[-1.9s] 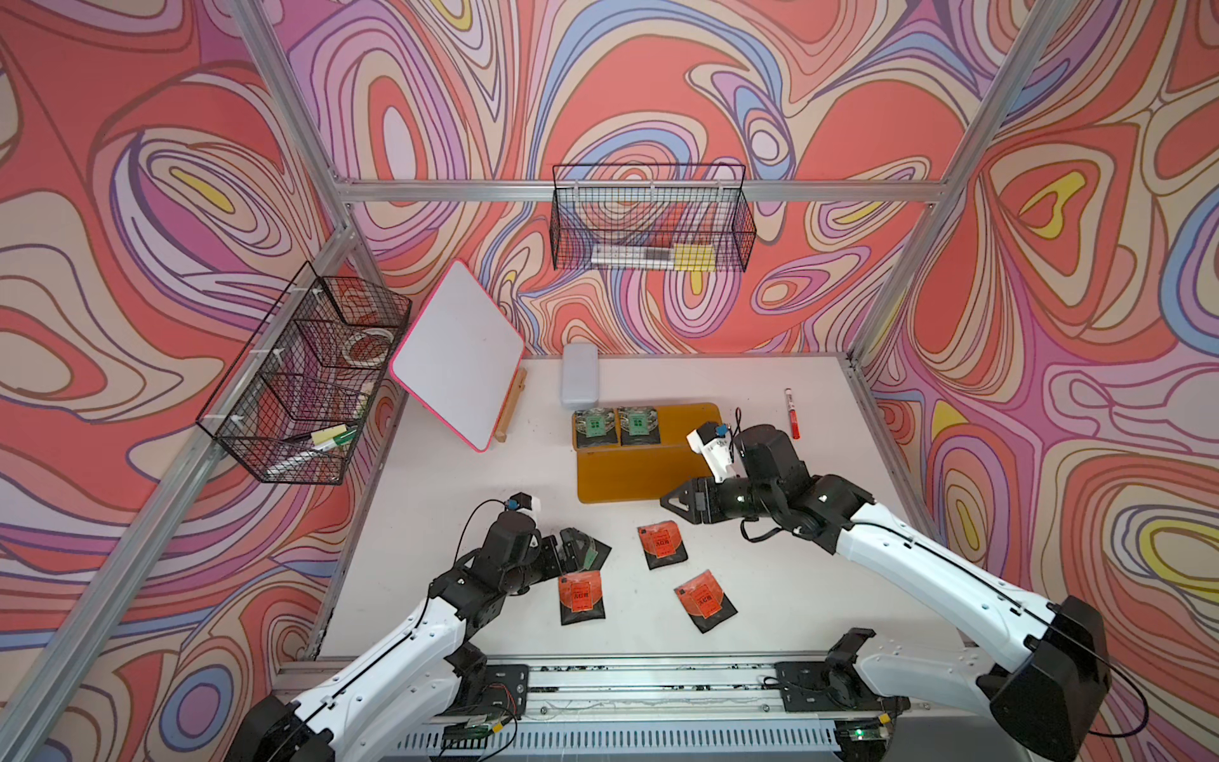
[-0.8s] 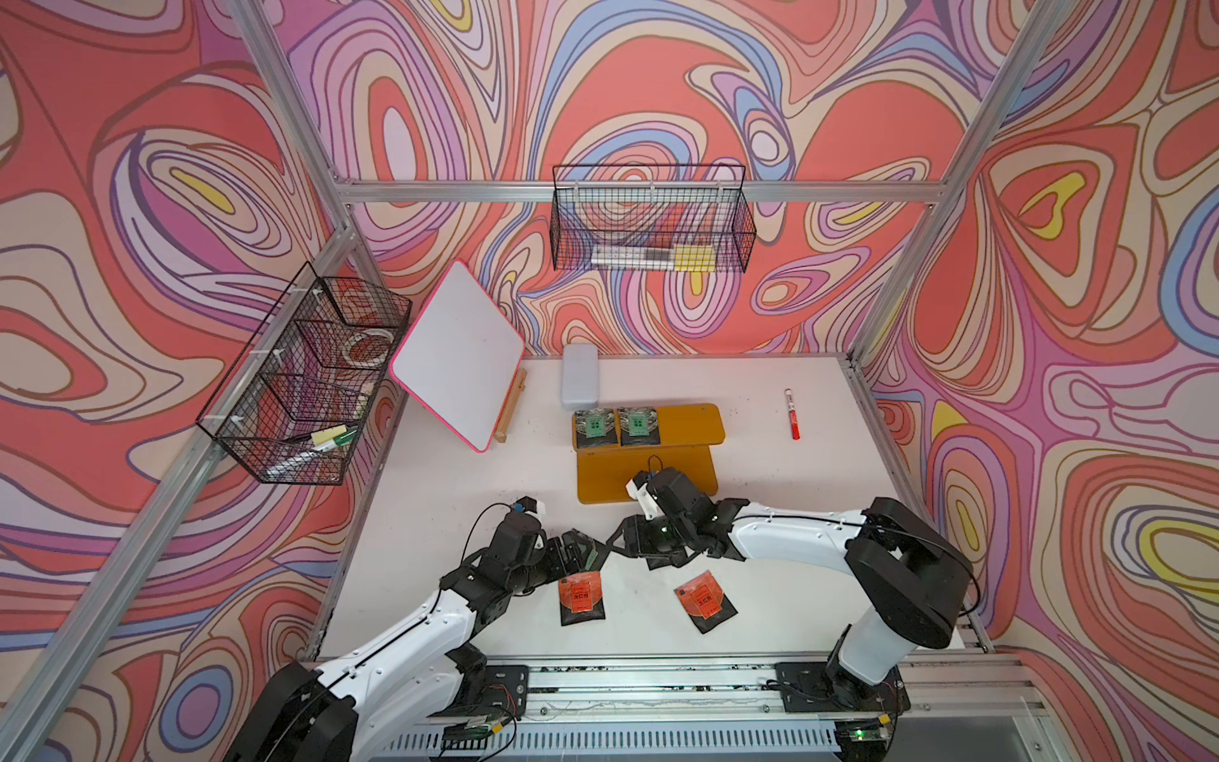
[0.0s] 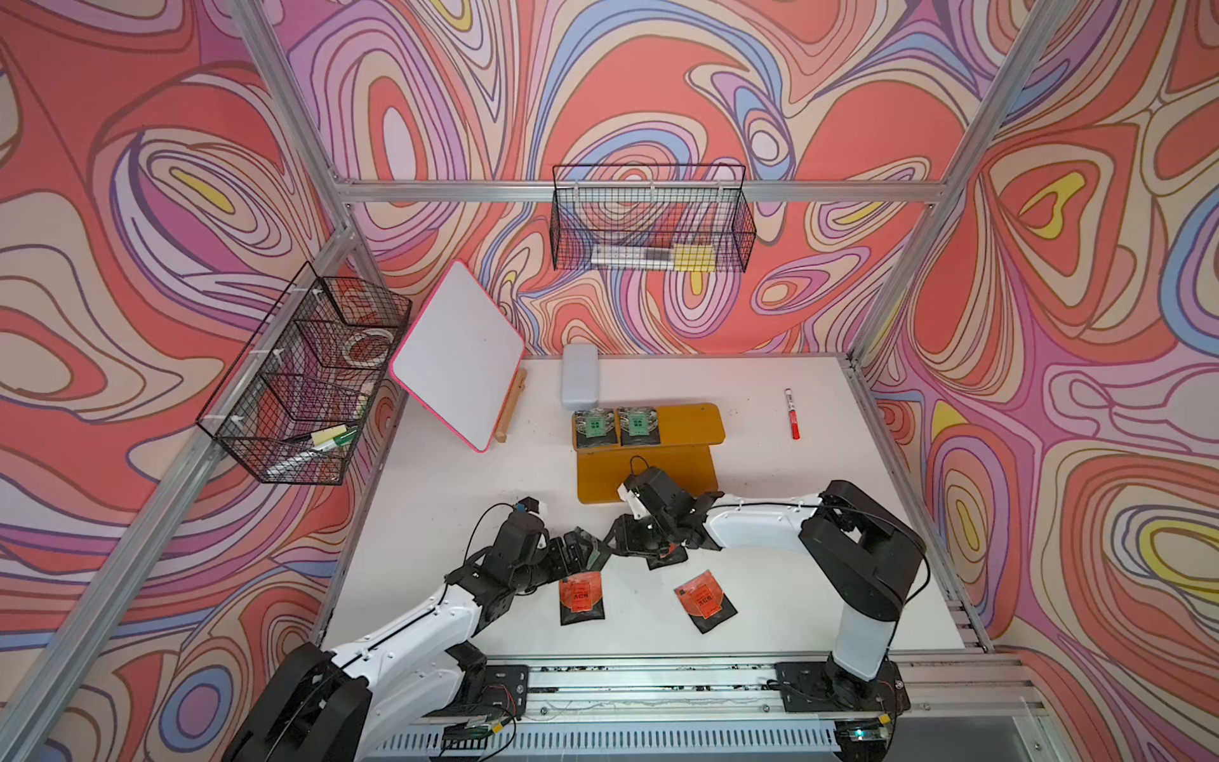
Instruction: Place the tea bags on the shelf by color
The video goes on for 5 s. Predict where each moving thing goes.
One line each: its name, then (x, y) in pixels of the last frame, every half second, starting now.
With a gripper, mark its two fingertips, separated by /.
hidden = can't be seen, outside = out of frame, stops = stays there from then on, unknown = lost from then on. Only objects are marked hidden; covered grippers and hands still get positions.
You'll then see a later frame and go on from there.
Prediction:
green tea bag: (587, 552) (589, 552) (589, 551) (589, 549) (595, 531) (613, 503) (647, 459) (673, 427) (686, 408) (682, 416) (681, 420)
robot's left gripper: (558, 560)/(591, 546) (559, 557)/(592, 545) (559, 557)/(592, 544) (556, 558)/(590, 545) (540, 549)/(579, 533) (538, 543)/(577, 529) (551, 537)/(588, 526) (554, 534)/(591, 523) stops
robot's right gripper: (603, 547)/(619, 549) (600, 548)/(613, 550) (598, 547)/(606, 548) (602, 549)/(603, 549) (604, 525)/(605, 525) (626, 505)/(627, 505) (658, 460)/(659, 460) (694, 424)/(695, 425) (697, 410)/(698, 411) (692, 419)/(694, 420) (695, 423)/(696, 424)

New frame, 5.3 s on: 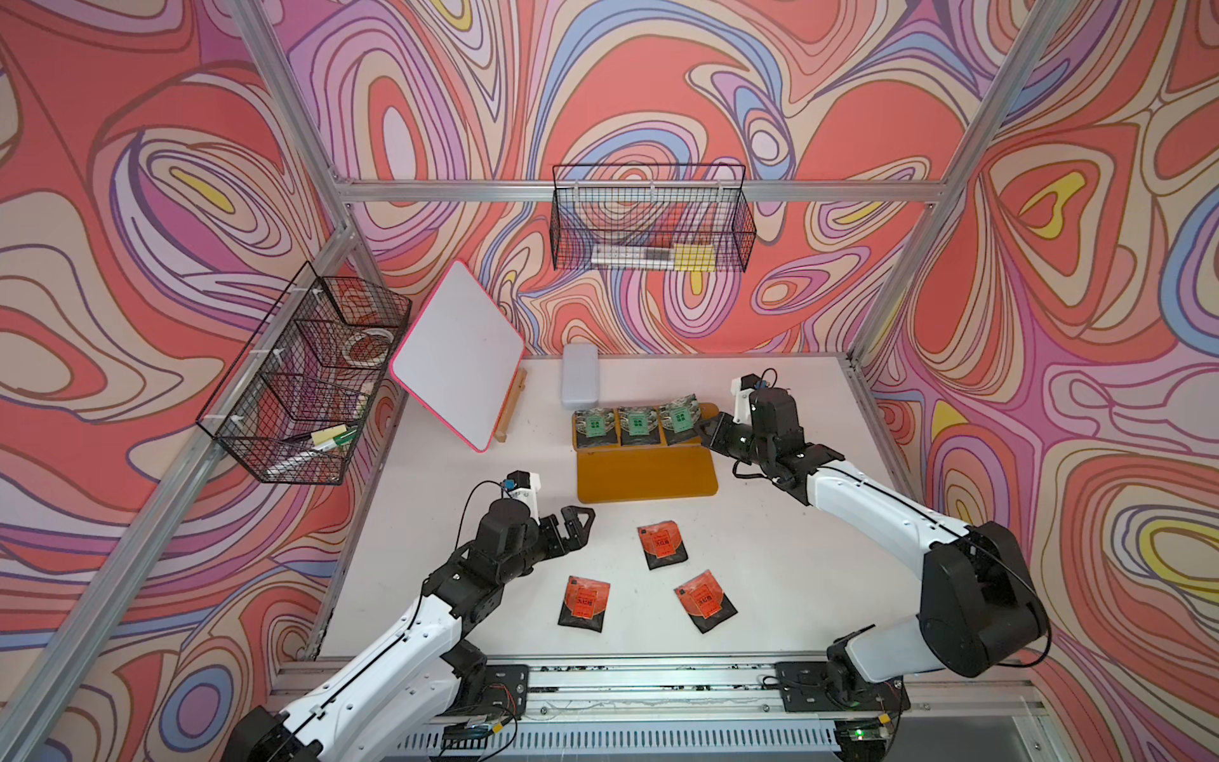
robot's left gripper: (556, 524)/(593, 513) (555, 524)/(592, 512) (554, 523)/(591, 512) (554, 525)/(590, 514) (553, 526)/(590, 515) (553, 525)/(590, 514) (544, 543)/(584, 530) (551, 581)/(593, 572) (564, 606)/(606, 601) (569, 614)/(612, 610) (577, 613)/(618, 610)
robot's right gripper: (697, 425)/(698, 426) (701, 429)/(702, 430) (700, 430)/(702, 431) (699, 429)/(705, 432) (700, 428)/(707, 432) (703, 428)/(712, 433) (712, 423)/(729, 429) (713, 472)/(729, 476) (704, 510)/(718, 516) (668, 541)/(684, 545) (645, 561)/(662, 565)

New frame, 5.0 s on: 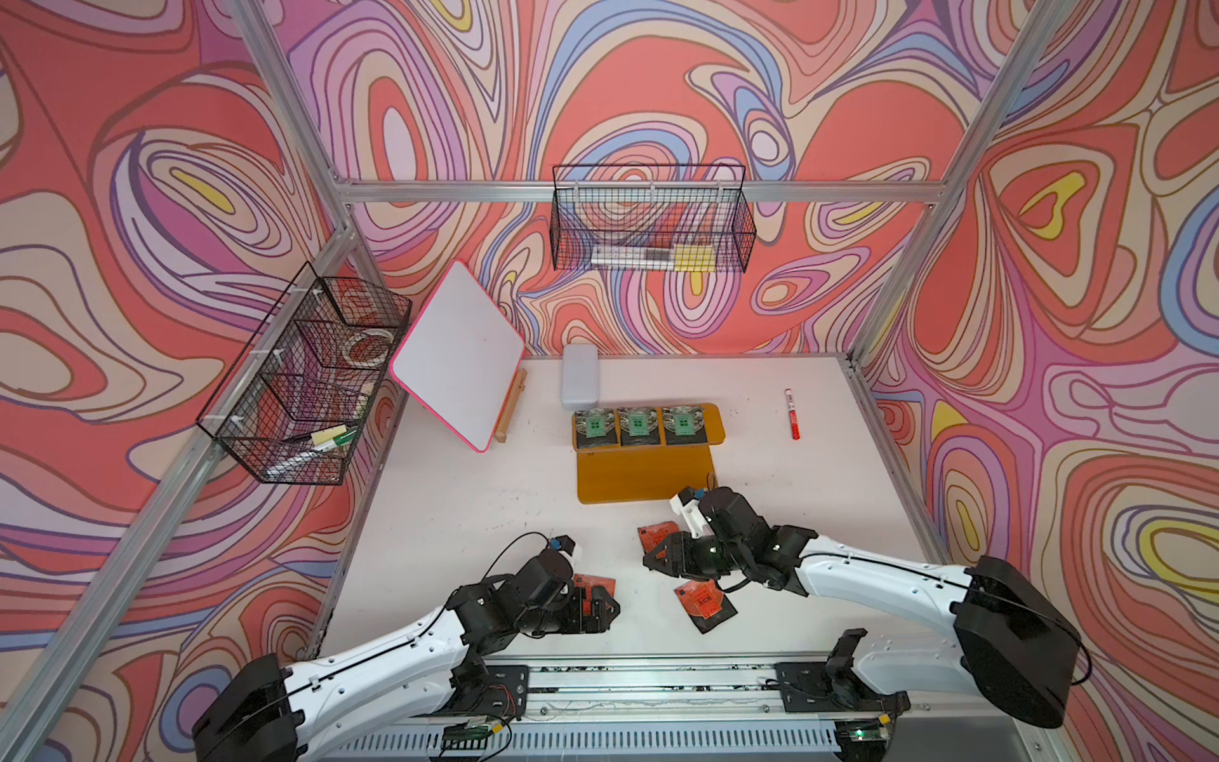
red tea bag: (592, 600) (600, 594) (606, 589) (606, 587) (606, 584) (606, 581) (606, 579) (616, 563) (636, 535) stops
robot's left gripper: (577, 613)/(618, 610) (587, 604)/(628, 600) (594, 600)/(635, 596) (595, 599)/(636, 595) (596, 598)/(636, 594) (595, 597)/(635, 593) (591, 596)/(631, 591) (571, 578)/(610, 570) (571, 557)/(600, 546) (590, 543)/(607, 535) (596, 534)/(605, 530)
robot's right gripper: (645, 561)/(662, 565) (633, 571)/(650, 577) (629, 574)/(645, 580) (618, 565)/(633, 572) (616, 566)/(627, 572) (614, 569)/(621, 573) (618, 574)/(619, 575) (623, 557)/(625, 557) (650, 524)/(651, 524) stops

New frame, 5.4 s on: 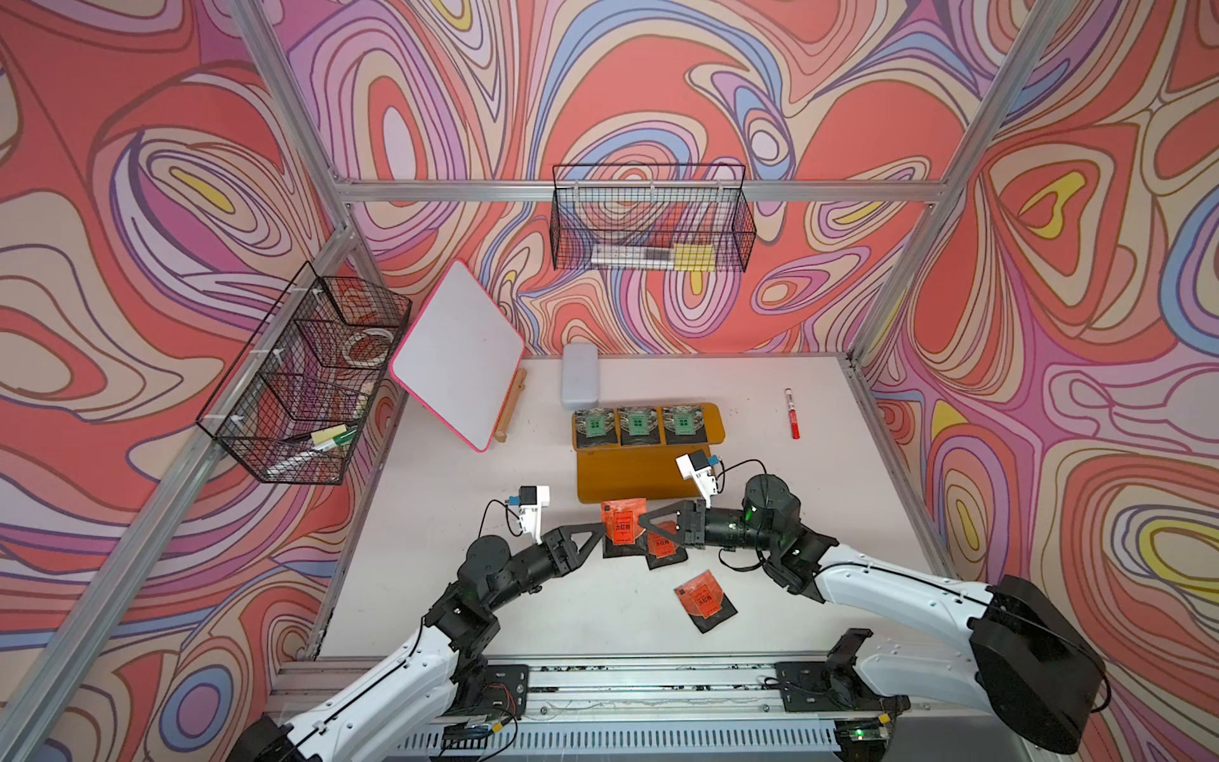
red tea bag: (625, 528) (623, 528) (623, 528) (611, 528) (597, 514) (591, 499) (594, 488) stops
robot's left gripper: (599, 530)/(604, 528) (604, 527)/(606, 526) (604, 526)/(604, 526) (596, 529)/(597, 529) (579, 511)/(580, 511) (576, 492)/(577, 491) (579, 476)/(580, 475) stops
robot's right gripper: (640, 520)/(640, 521) (639, 521)/(639, 522) (638, 523)/(641, 525) (652, 514)/(665, 516) (686, 505)/(704, 504) stops

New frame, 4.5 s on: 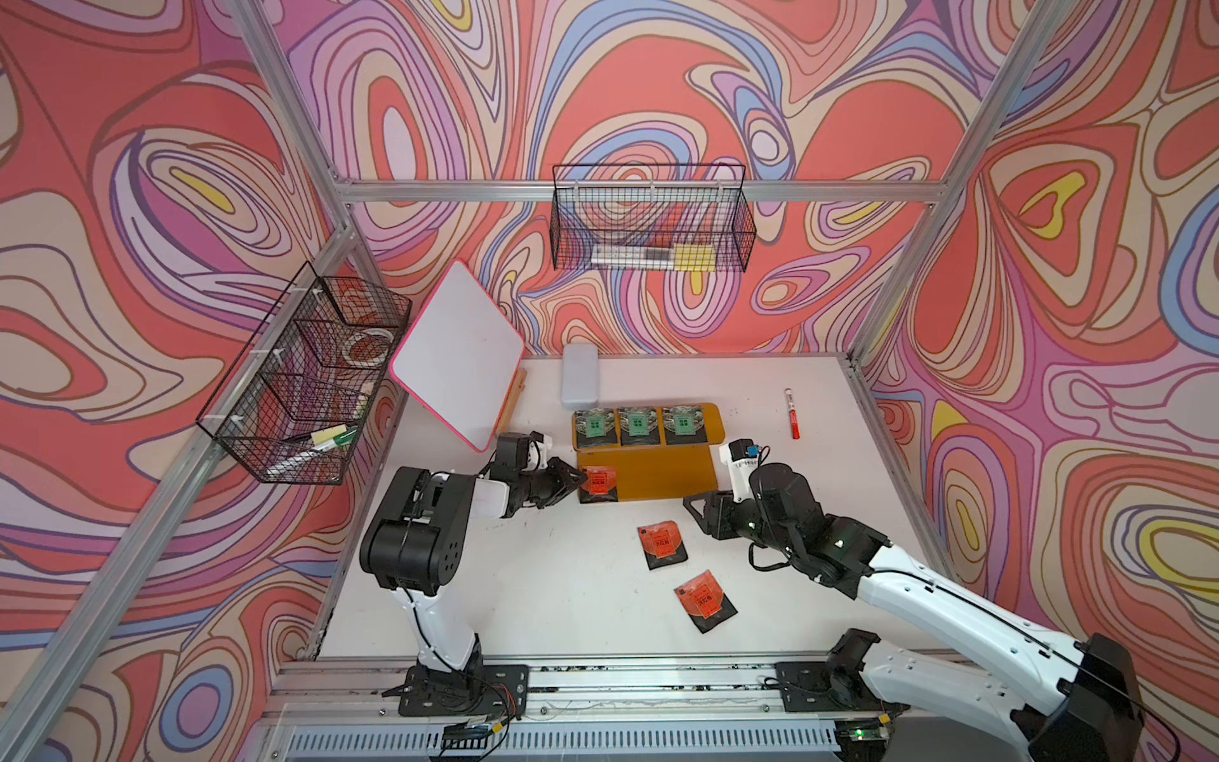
red tea bag: (661, 543) (661, 543) (661, 543) (661, 543) (661, 543) (661, 543) (661, 543) (660, 543) (657, 538) (649, 515) (648, 498)
robot's left gripper: (581, 483)/(587, 478) (576, 481)/(587, 472) (562, 491)/(580, 476) (547, 527)/(574, 505) (586, 552)/(616, 538) (612, 561)/(644, 550) (620, 554)/(651, 543) (619, 554)/(651, 543) (619, 542)/(650, 529) (613, 540)/(639, 524) (620, 533)/(635, 523)
robot's right gripper: (686, 500)/(705, 499) (686, 501)/(705, 499) (682, 511)/(702, 511) (681, 539)/(702, 543) (681, 550)/(698, 556) (683, 556)/(697, 562) (681, 558)/(691, 564) (680, 556)/(685, 559) (679, 552)/(680, 552) (669, 527)/(670, 527) (671, 512)/(672, 513)

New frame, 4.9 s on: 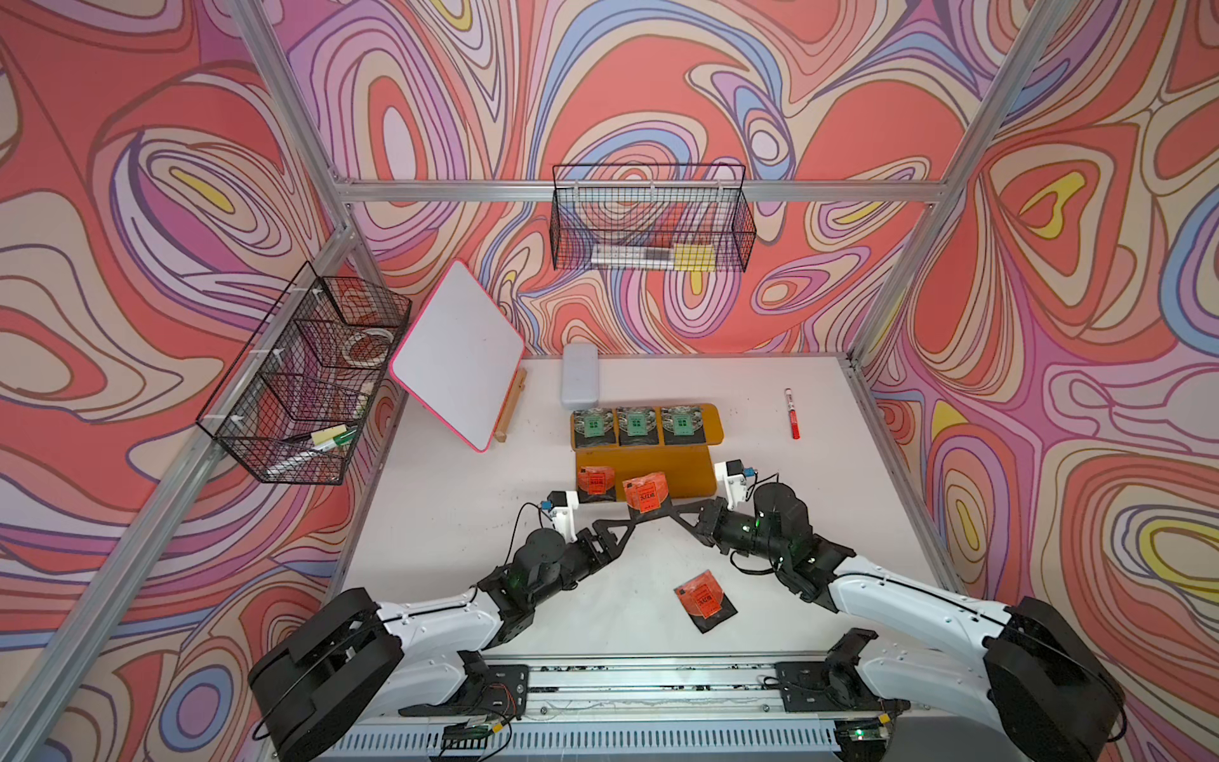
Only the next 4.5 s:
robot's left gripper: (617, 537)/(634, 525) (629, 526)/(638, 518) (635, 515)/(641, 510) (638, 513)/(639, 512) (633, 515)/(634, 514) (619, 510)/(621, 509) (625, 502)/(626, 501) (625, 502)/(627, 501) (631, 491)/(633, 491) (631, 491)/(632, 491)
robot's right gripper: (670, 511)/(671, 512) (672, 514)/(673, 515) (672, 515)/(673, 516) (673, 515)/(673, 516) (679, 508)/(692, 515) (702, 514)/(720, 518) stops

